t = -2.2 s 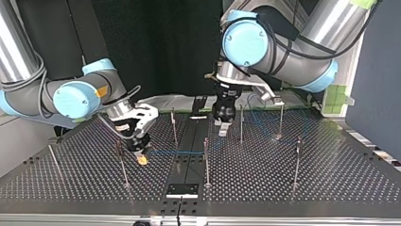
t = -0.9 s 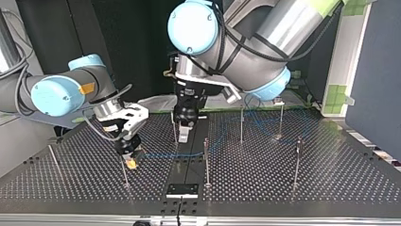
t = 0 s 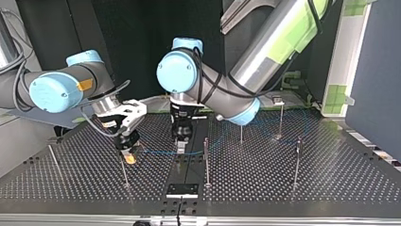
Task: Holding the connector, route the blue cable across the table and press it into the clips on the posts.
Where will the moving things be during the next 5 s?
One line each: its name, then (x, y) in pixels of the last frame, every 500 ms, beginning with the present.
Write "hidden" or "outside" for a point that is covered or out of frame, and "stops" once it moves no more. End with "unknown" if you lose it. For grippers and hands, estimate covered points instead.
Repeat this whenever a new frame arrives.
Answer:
blue cable with connector: (241, 125) (241, 125) (241, 126) (240, 126) (240, 126) (240, 125) (240, 122) (241, 119) stops
robot's left gripper: (181, 148) (183, 153) (182, 162) (183, 157) (184, 156) (188, 143) (191, 131) (189, 121) (190, 106) (190, 107) (189, 114)
robot's right gripper: (136, 154) (136, 154) (135, 154) (133, 155) (133, 155) (137, 151) (145, 133) (146, 121) (153, 111) (152, 108) (146, 112)

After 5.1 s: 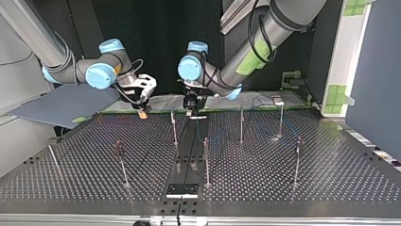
blue cable with connector: (239, 117) (237, 118) (235, 119) (234, 119) (232, 118) (229, 118) (226, 118) stops
robot's left gripper: (189, 115) (191, 125) (195, 137) (192, 135) (190, 127) (184, 112) (165, 105) (155, 100) (150, 111) (150, 113) (153, 115)
robot's right gripper: (146, 111) (142, 116) (136, 122) (134, 123) (133, 123) (131, 120) (123, 124) (119, 120) (125, 117) stops

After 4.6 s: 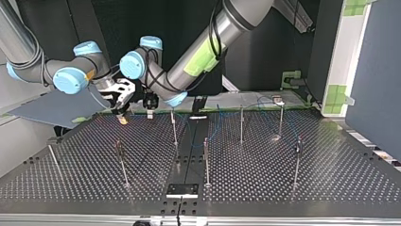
blue cable with connector: (223, 117) (223, 117) (223, 118) (221, 120) (217, 125) (214, 127) (211, 128) (209, 129) (207, 130) stops
robot's left gripper: (151, 114) (153, 114) (151, 116) (151, 120) (146, 125) (142, 128) (140, 140) (138, 148) (142, 157) (145, 157) (143, 151)
robot's right gripper: (127, 117) (127, 117) (127, 120) (120, 128) (106, 136) (99, 140) (98, 142) (96, 144) (90, 148) (84, 149) (83, 149)

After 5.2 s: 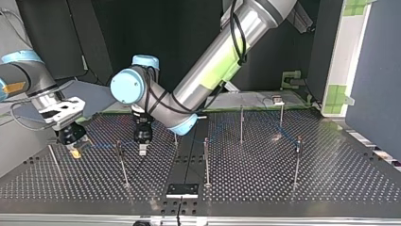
robot's left gripper: (143, 149) (144, 143) (130, 136) (143, 137) (145, 130) (148, 120) (158, 113) (167, 104) (176, 91) (187, 81) (198, 67)

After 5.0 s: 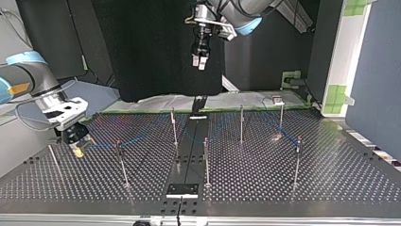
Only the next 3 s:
robot's left gripper: (198, 67) (208, 55) (211, 52) stops

